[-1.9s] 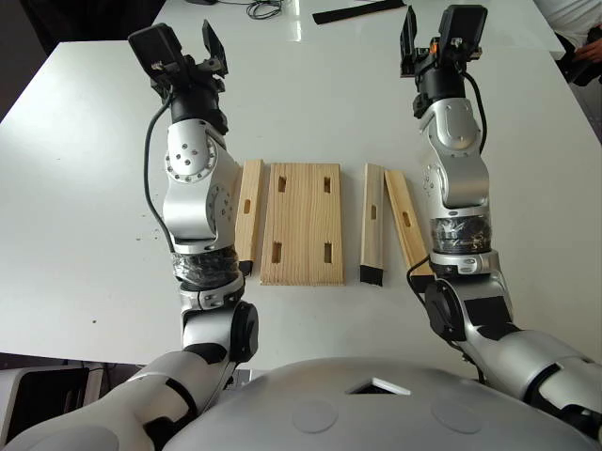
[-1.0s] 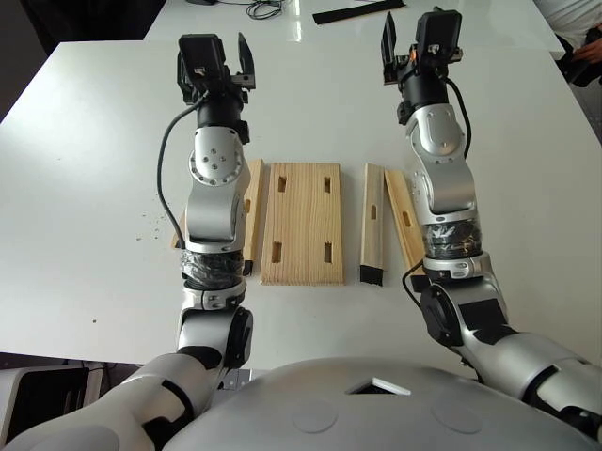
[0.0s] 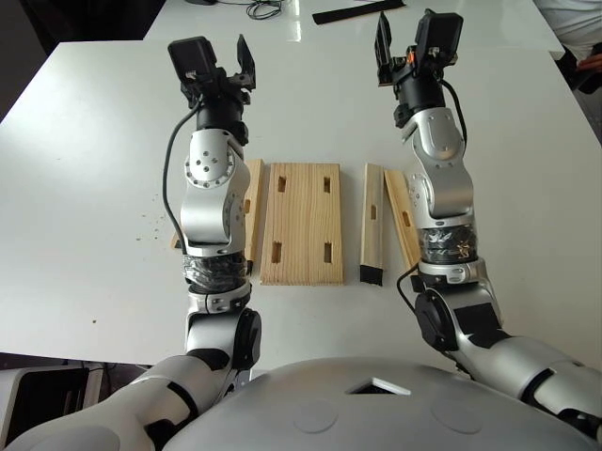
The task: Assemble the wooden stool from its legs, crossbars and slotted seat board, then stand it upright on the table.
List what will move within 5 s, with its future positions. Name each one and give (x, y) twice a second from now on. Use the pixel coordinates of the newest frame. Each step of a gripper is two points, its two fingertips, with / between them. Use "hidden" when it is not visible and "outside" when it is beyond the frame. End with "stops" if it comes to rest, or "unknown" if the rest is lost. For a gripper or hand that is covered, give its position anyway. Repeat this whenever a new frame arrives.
short wooden crossbar with two black ends: (189, 218) (189, 218) (189, 218) (189, 218) (189, 219) (189, 220) (181, 179) (233, 29) (295, 39) (324, 60) (338, 68)
left gripper: (185, 44)/(241, 35) (180, 54)/(228, 55) (149, 134)/(187, 141) (171, 210)/(203, 220) (174, 216)/(200, 224) (177, 222)/(197, 228) (171, 190)/(188, 192) (219, 30)/(246, 31) (271, 57)/(290, 76) (293, 85)/(308, 109) (304, 96)/(318, 121)
right gripper: (382, 11)/(428, 8) (397, 22)/(444, 19) (426, 30)/(473, 30) (456, 58)/(502, 64) (455, 58)/(501, 63) (454, 58)/(500, 63) (451, 47)/(497, 50) (339, 18)/(351, 8) (343, 20)/(332, 0) (340, 49)/(330, 27) (333, 71)/(326, 50)

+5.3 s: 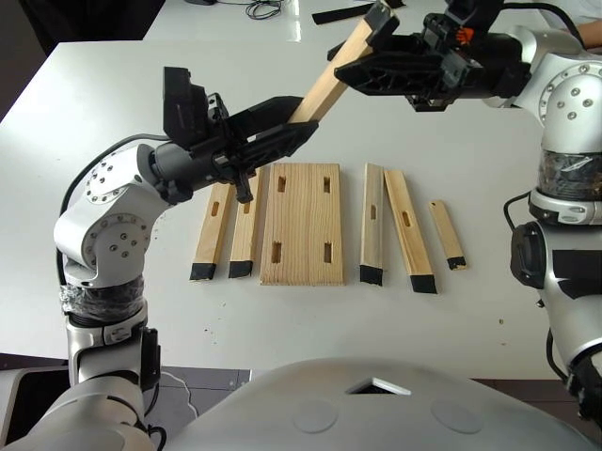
short wooden crossbar with two black ends: (339, 70) (347, 62) (408, 139) (421, 183) (430, 197) (423, 203) stops
left gripper: (305, 98)/(319, 123) (292, 90)/(309, 121) (216, 84)/(246, 79) (202, 88)/(240, 70) (207, 98)/(245, 84) (212, 99)/(250, 86) (216, 99)/(255, 86) (219, 99)/(259, 87) stops
right gripper: (334, 72)/(327, 54) (343, 59)/(342, 40) (403, 145)/(403, 126) (418, 190)/(415, 172) (426, 204)/(423, 186) (420, 210)/(417, 192) (417, 213)/(414, 196) (413, 214)/(410, 195) (413, 214)/(412, 187) (403, 206)/(403, 172) (386, 195)/(387, 152)

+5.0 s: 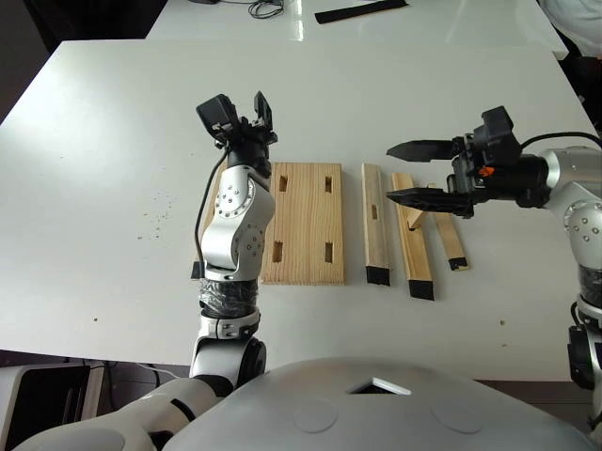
short wooden crossbar with two black ends: (422, 207) (421, 206) (420, 205) (418, 205) (416, 204) (414, 204) (416, 203) (430, 201) (421, 54) hidden (414, 21)
slotted wooden leg with black tip: (412, 236) (411, 235) (411, 235) (410, 234) (409, 234) (408, 233) (409, 232) (419, 229) (388, 92) (378, 24) (352, 48)
left gripper: (220, 102)/(260, 91) (212, 107)/(251, 94) (204, 111)/(242, 98) (200, 115)/(237, 101) (211, 116)/(249, 102) (222, 117)/(260, 104) (230, 117)/(268, 105) (227, 114)/(266, 101) (240, 47)/(267, 38) (254, 0)/(284, 0) (298, 3)/(322, 13)
right gripper: (386, 195)/(387, 152) (403, 210)/(400, 165) (421, 225)/(413, 178) (433, 238)/(424, 191) (418, 243)/(422, 207) (403, 248)/(421, 223) (395, 252)/(423, 235) (416, 246)/(440, 232) (381, 114)/(407, 106) (363, 27)/(386, 12) (370, 91)/(381, 59)

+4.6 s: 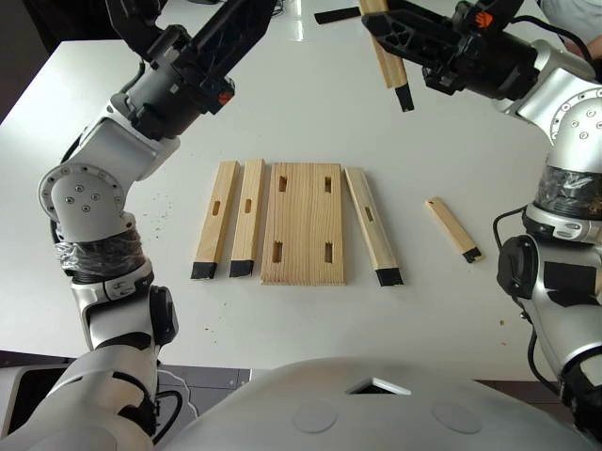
short wooden crossbar with two black ends: hidden (414, 21) (418, 40) (420, 61) (376, 113) (320, 173) (301, 203) (308, 212) (311, 215) (313, 215) (319, 212)
slotted wooden leg with black tip: (378, 19) (345, 56) (327, 83) (317, 91) (283, 126) (242, 168) (232, 191) (242, 200) (247, 204) (250, 205) (257, 212)
slotted wooden seat board: (303, 224) (303, 224) (303, 224) (303, 224) (303, 224) (303, 224) (303, 224) (303, 224) (302, 220) (301, 213) (311, 209)
left gripper: (254, 0)/(285, 0) (309, 4)/(331, 16) (333, 37)/(340, 56) (332, 45)/(339, 65) (301, 86)/(306, 111) (263, 138)/(265, 169) (254, 165)/(255, 198) (264, 175)/(266, 208) (270, 182)/(271, 215) (272, 185)/(272, 218) (275, 192)/(280, 225)
right gripper: (361, 19)/(384, 0) (372, 109)/(380, 74) (375, 149)/(377, 113) (373, 172)/(370, 137) (402, 162)/(409, 130) (439, 144)/(459, 116) (452, 133)/(475, 106) (447, 126)/(468, 99) (440, 124)/(459, 98) (431, 126)/(449, 100) (418, 137)/(436, 111)

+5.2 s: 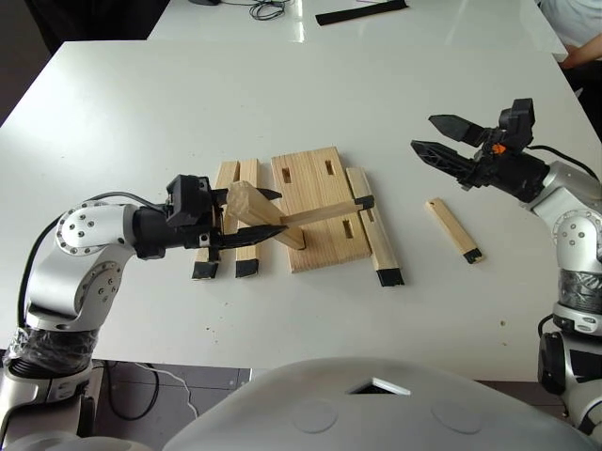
short wooden crossbar with two black ends: (326, 211) (313, 221) (321, 218) (328, 215) stops
slotted wooden leg with black tip: (265, 214) (247, 215) (256, 210) (264, 205) stops
slotted wooden leg with black tip: (214, 221) (214, 221) (214, 221) (214, 221) (214, 221) (214, 221) (214, 221) (214, 221) (206, 208) (192, 189) (190, 186)
slotted wooden seat board: (318, 209) (323, 214) (327, 212) (331, 210) stops
left gripper: (282, 195)/(288, 227) (265, 200)/(262, 230) (270, 177)/(274, 216) (275, 153)/(286, 202) (237, 158)/(261, 194) (171, 183)/(211, 190) (177, 212)/(217, 214) (193, 231)/(227, 234) (186, 207)/(208, 208) (146, 119)/(171, 116) (99, 0)/(136, 0)
right gripper: (411, 142)/(429, 117) (404, 154)/(422, 133) (409, 154)/(429, 136) (415, 155)/(435, 139) (445, 144)/(472, 137) (491, 125)/(530, 132) (506, 131)/(548, 142) (507, 142)/(549, 154) (502, 138)/(543, 151) (483, 88)/(525, 97) (446, 0)/(491, 0)

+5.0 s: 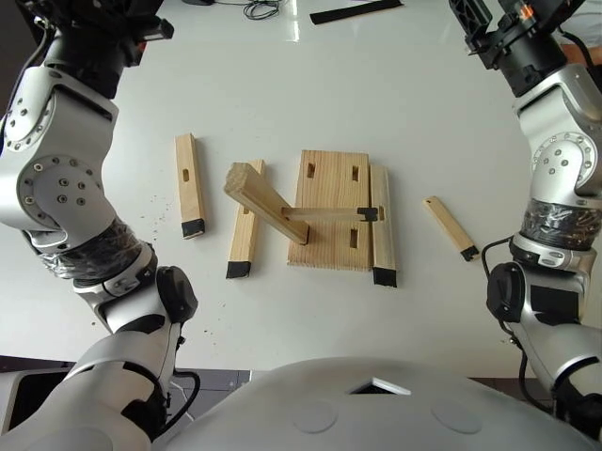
slotted wooden leg with black tip: (190, 186) (192, 184) (192, 184) (192, 184) (193, 182) (198, 174) hidden hidden hidden (343, 57) (354, 68)
left gripper: (99, 0)/(136, 0) (167, 192)/(197, 189) (177, 193)/(209, 189) (179, 198)/(206, 195) (183, 200)/(208, 197) (188, 156)/(213, 154) (199, 7)/(231, 10) (230, 41)/(258, 58) (262, 75)/(286, 106) (288, 104)/(308, 146) (292, 110)/(312, 152)
right gripper: (446, 0)/(491, 0) (443, 43)/(483, 42) (435, 58)/(475, 57) (435, 65)/(474, 66) (439, 69)/(477, 73) (437, 57)/(475, 62) (414, 0)/(448, 0) (414, 0)/(441, 0) (414, 0)/(434, 0) (414, 0)/(428, 0) outside

